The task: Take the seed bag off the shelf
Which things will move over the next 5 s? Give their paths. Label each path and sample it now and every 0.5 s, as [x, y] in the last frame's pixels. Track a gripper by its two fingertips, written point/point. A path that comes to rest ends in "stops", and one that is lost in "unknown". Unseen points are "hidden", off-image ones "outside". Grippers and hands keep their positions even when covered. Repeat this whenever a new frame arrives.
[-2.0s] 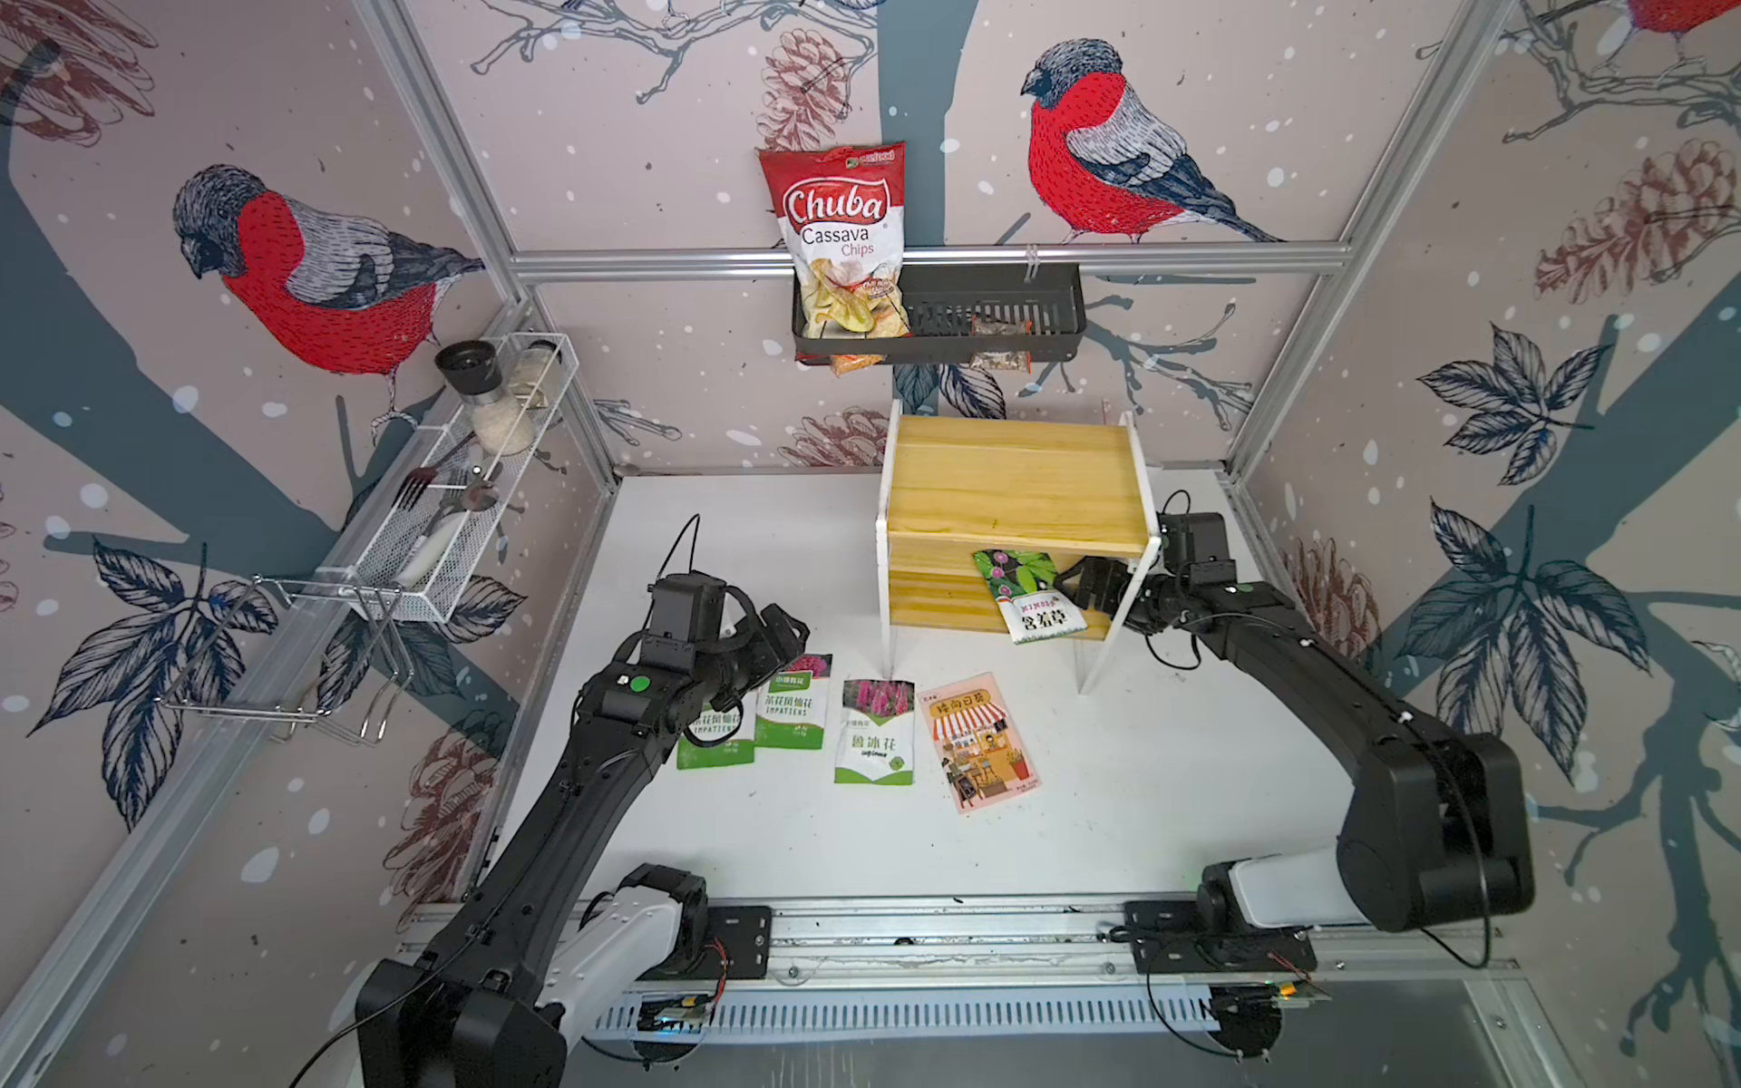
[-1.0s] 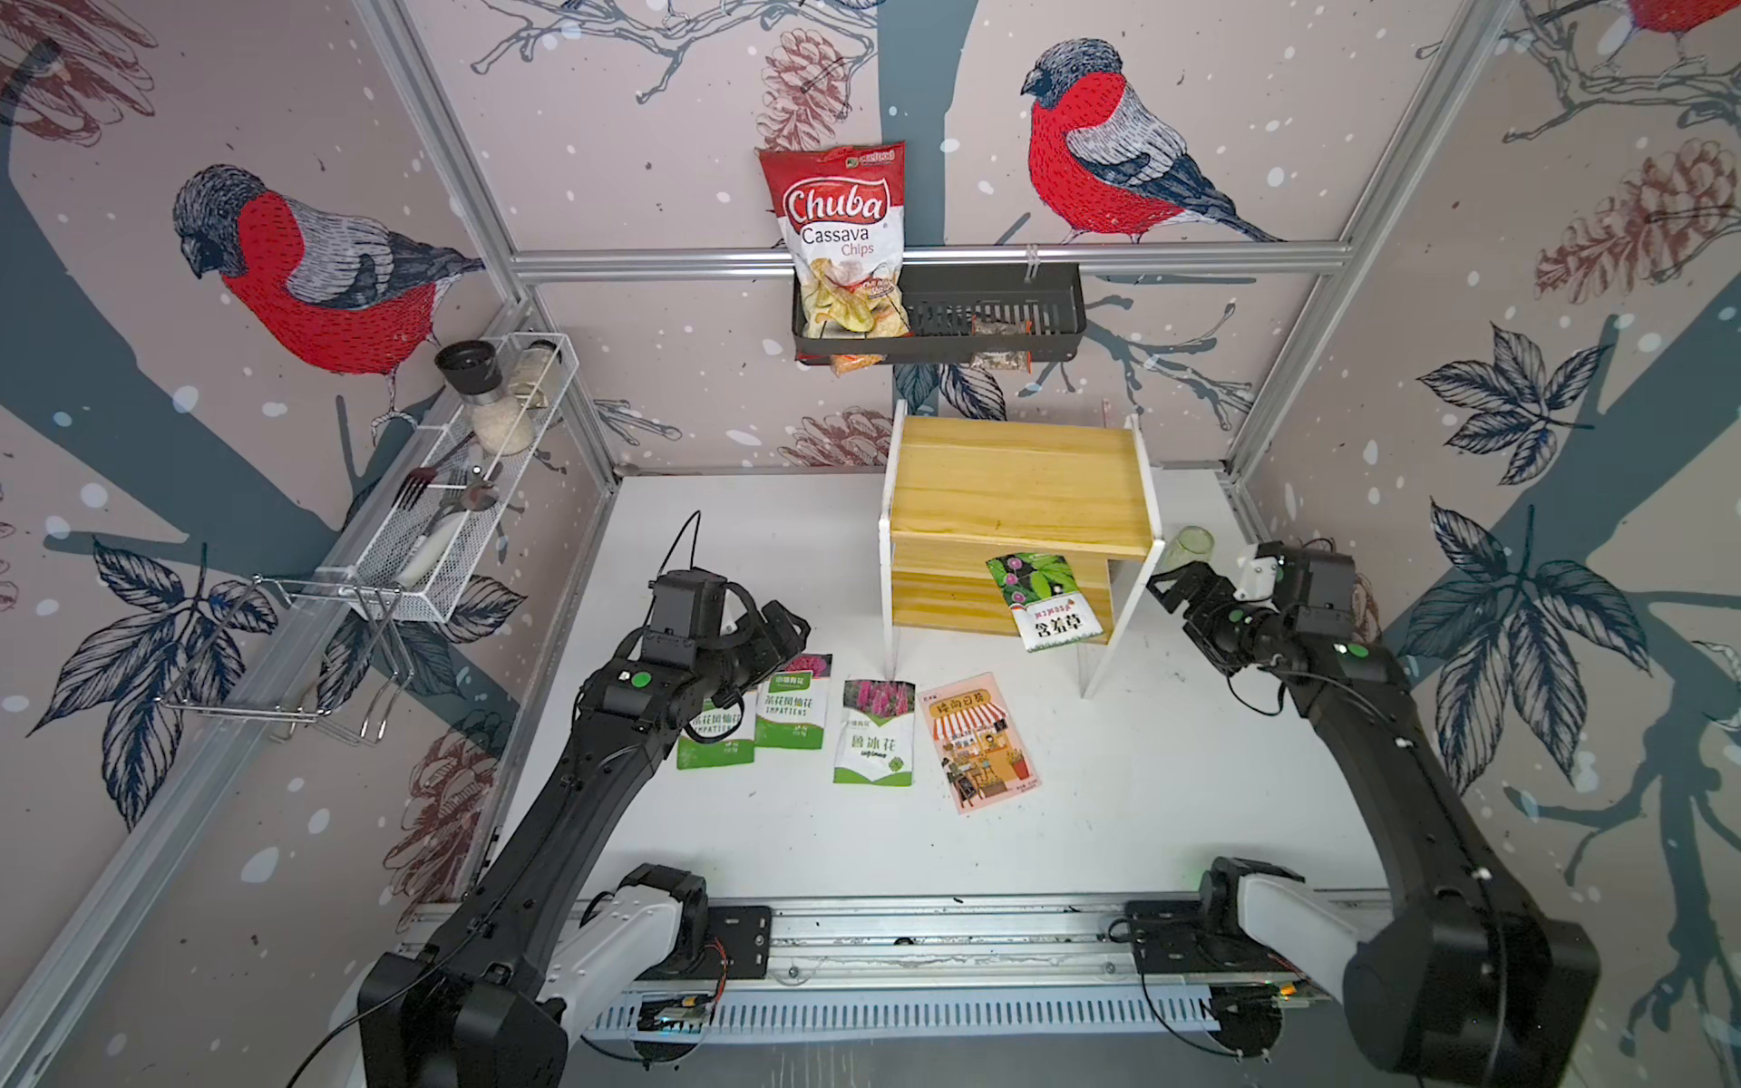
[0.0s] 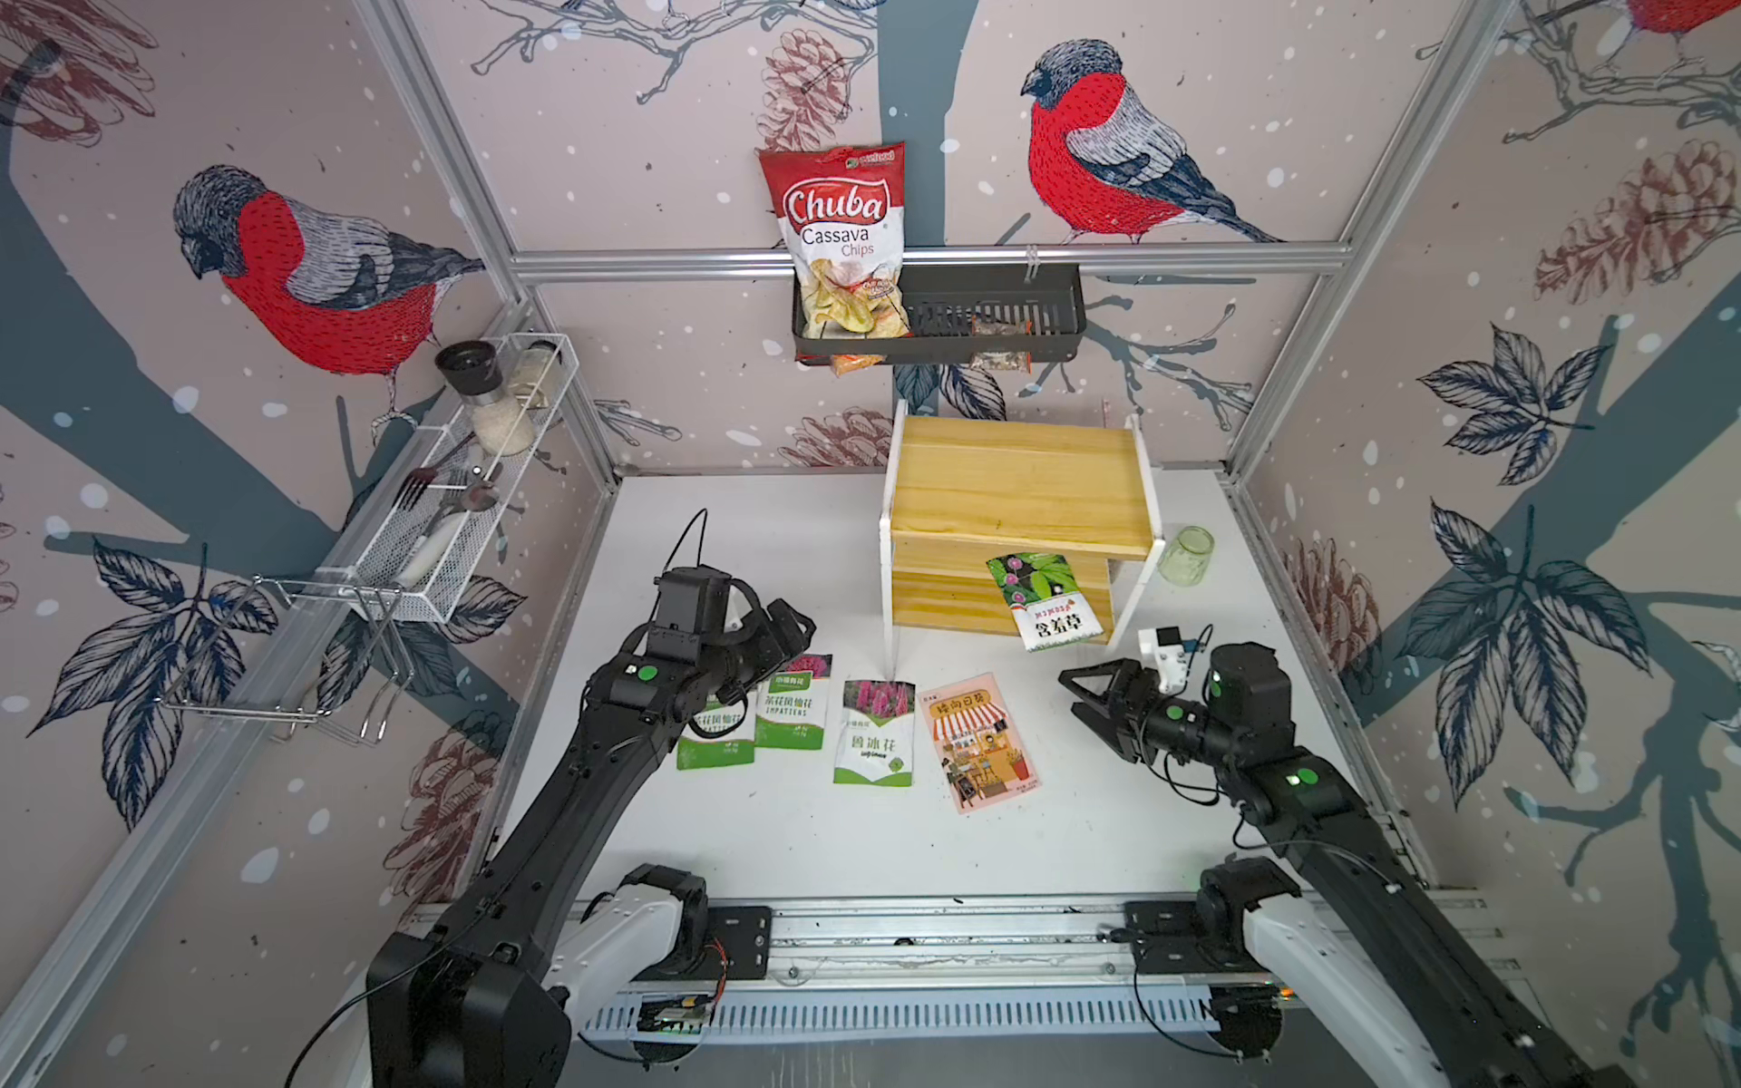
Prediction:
robot's right gripper: [1062, 675]/[1074, 706] [1051, 641]/[1065, 672] [1041, 637]/[1057, 667] [1035, 630]/[1051, 661] [1035, 619]/[1051, 651] [1018, 652]/[1039, 687] [1029, 624]/[1050, 665] [1056, 604]/[1076, 645] [1065, 577]/[1087, 618] [1057, 585]/[1083, 632] [1050, 608]/[1074, 659]

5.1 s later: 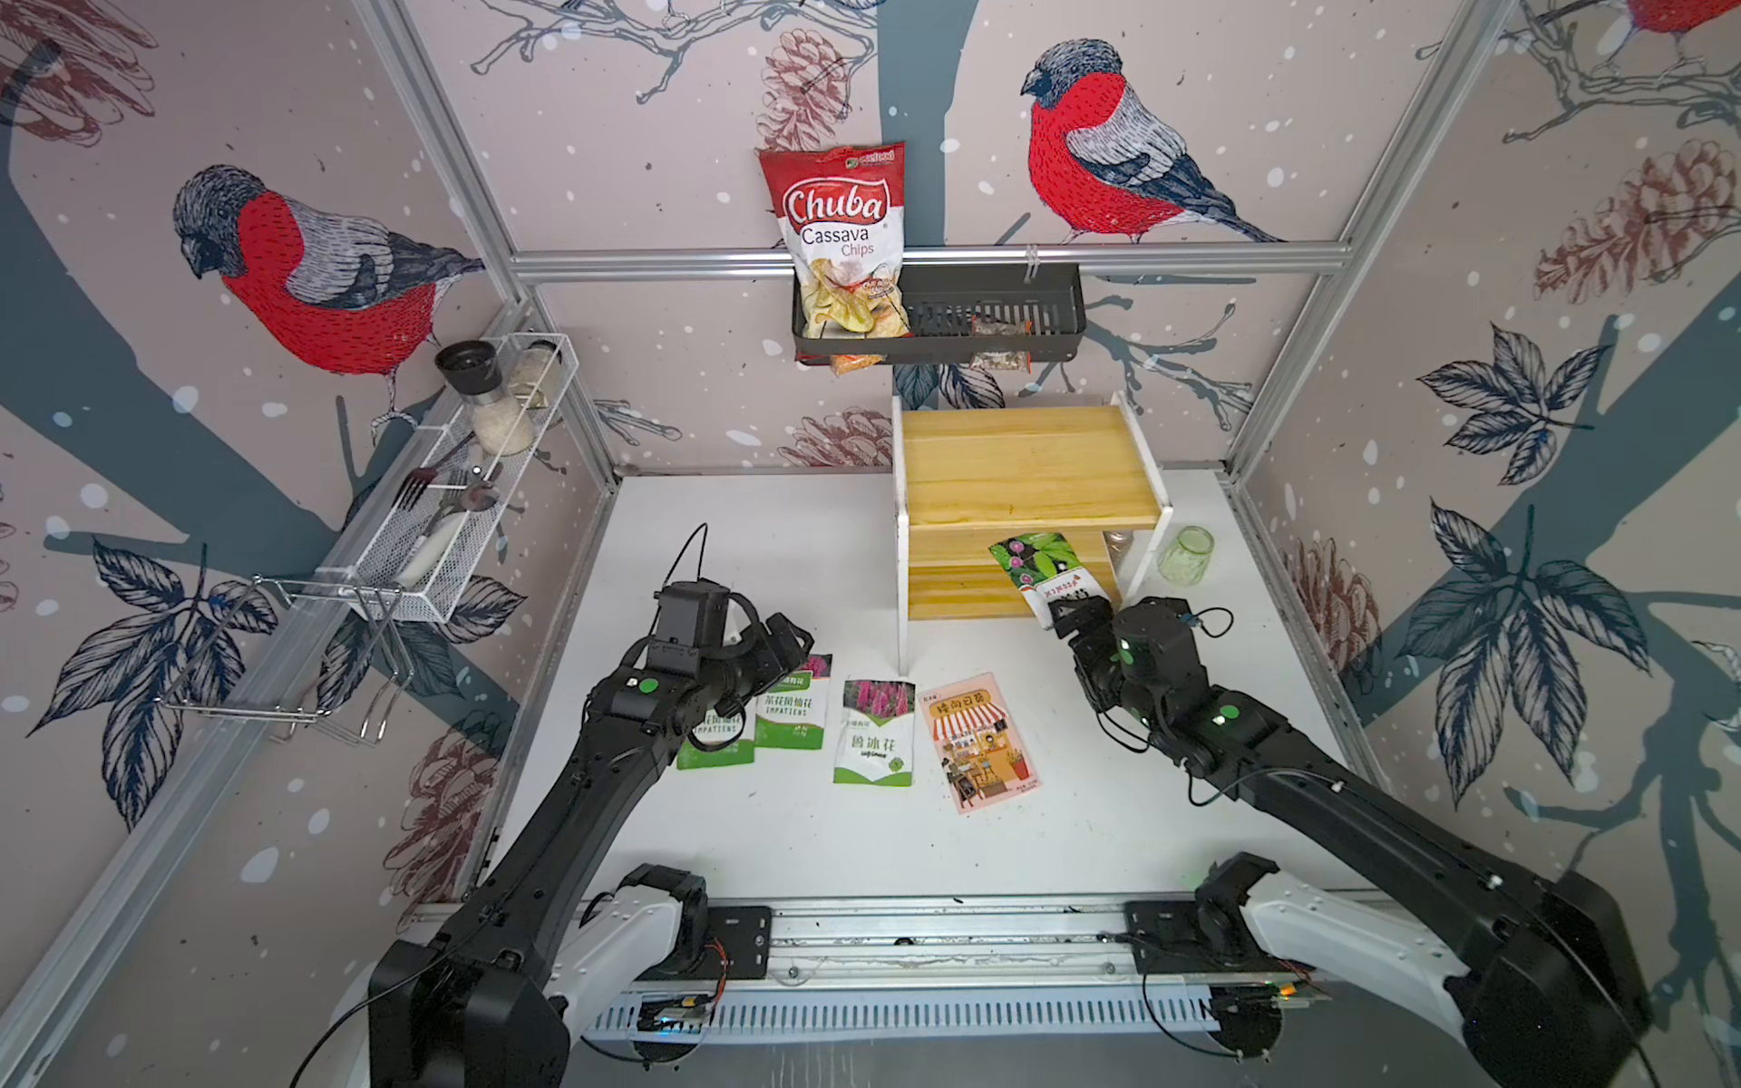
green and white seed bag: [1050, 579] [1042, 578] [1035, 580] [1036, 585] [1036, 584] [1034, 582] [1034, 581] [1030, 574] [1022, 589] [1016, 633] [1059, 700]
robot's right gripper: [1054, 603]/[1077, 654] [1053, 589]/[1073, 636] [1043, 605]/[1062, 646] [1045, 600]/[1060, 636] [1041, 599]/[1050, 624] [1039, 600]/[1046, 619] [1040, 603]/[1044, 614] [1037, 596]/[1038, 599] [1035, 587]/[1036, 590] [1033, 646]/[1033, 648] [1076, 737]/[1076, 740]

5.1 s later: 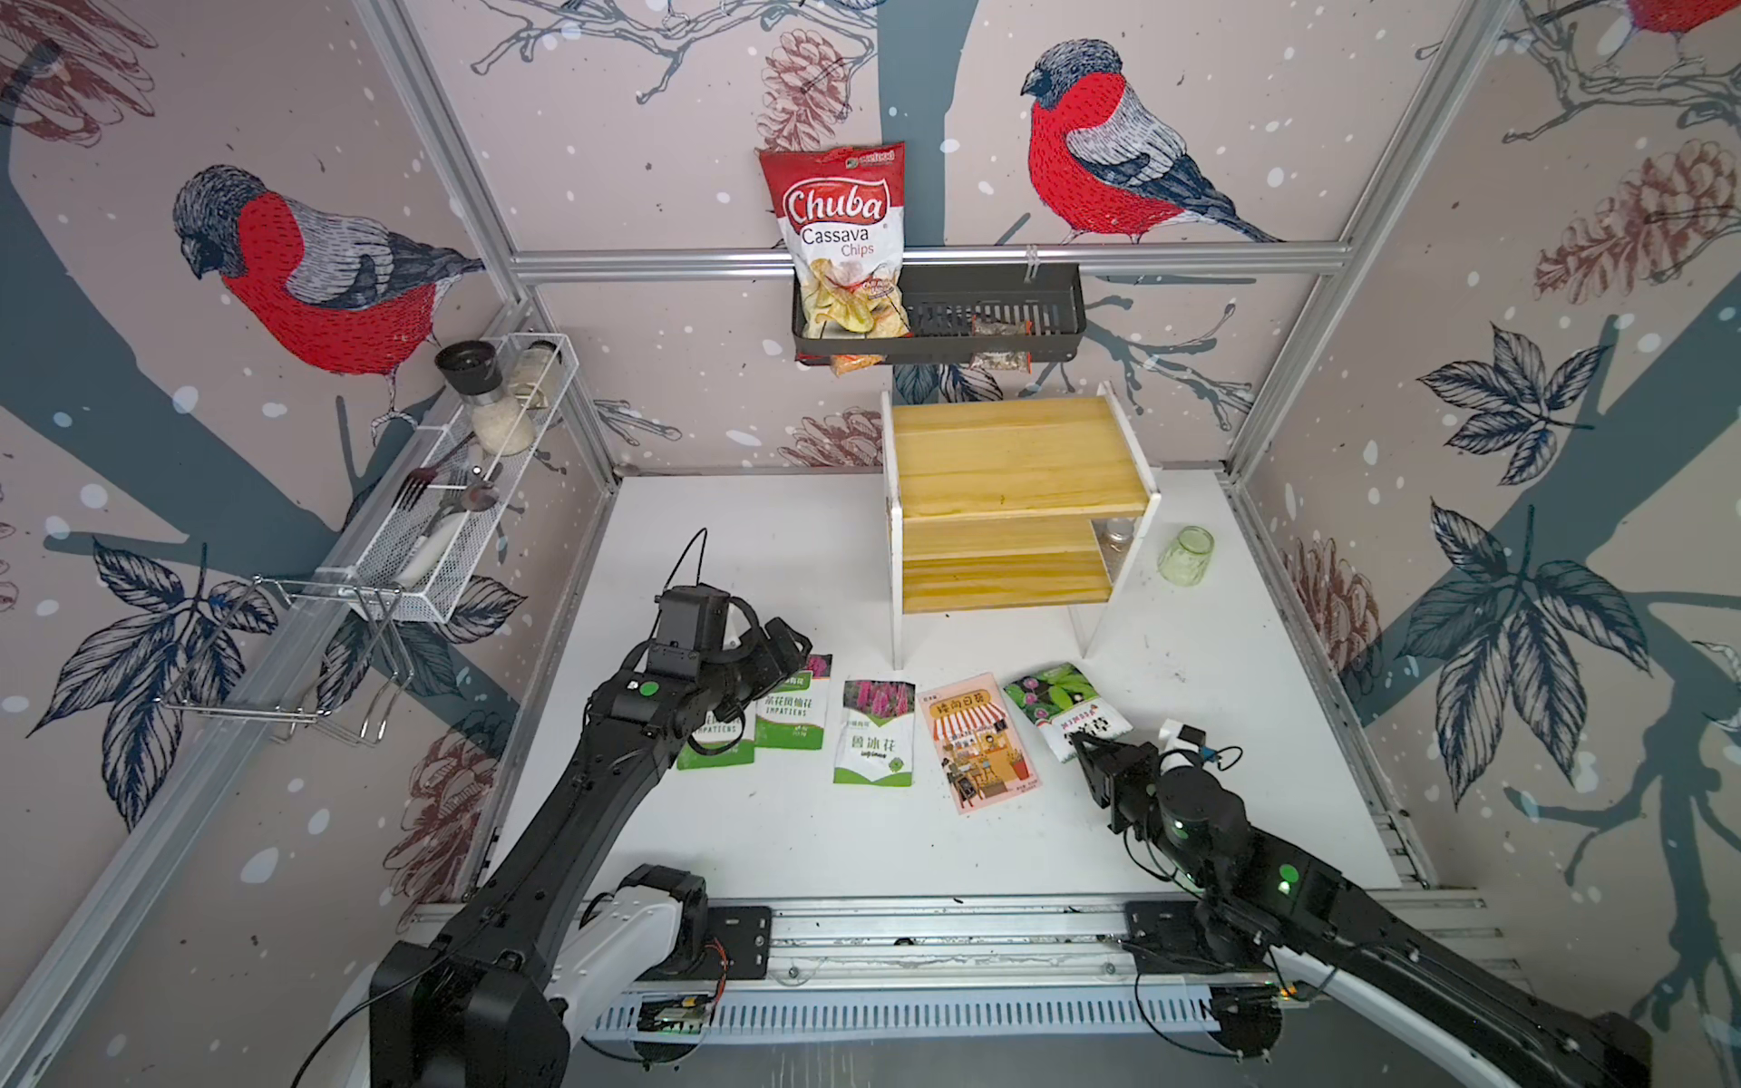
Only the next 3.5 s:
robot's left gripper: [763, 678]/[808, 644] [764, 671]/[809, 636] [763, 649]/[813, 615] [727, 609]/[786, 584] [668, 634]/[729, 619] [670, 608]/[730, 600] [682, 632]/[746, 628] [673, 615]/[738, 609]
robot's right gripper: [1075, 738]/[1075, 741] [1096, 742]/[1109, 806] [1137, 676]/[1160, 746] [1218, 615]/[1250, 682] [1197, 613]/[1251, 658] [1184, 595]/[1249, 626] stops

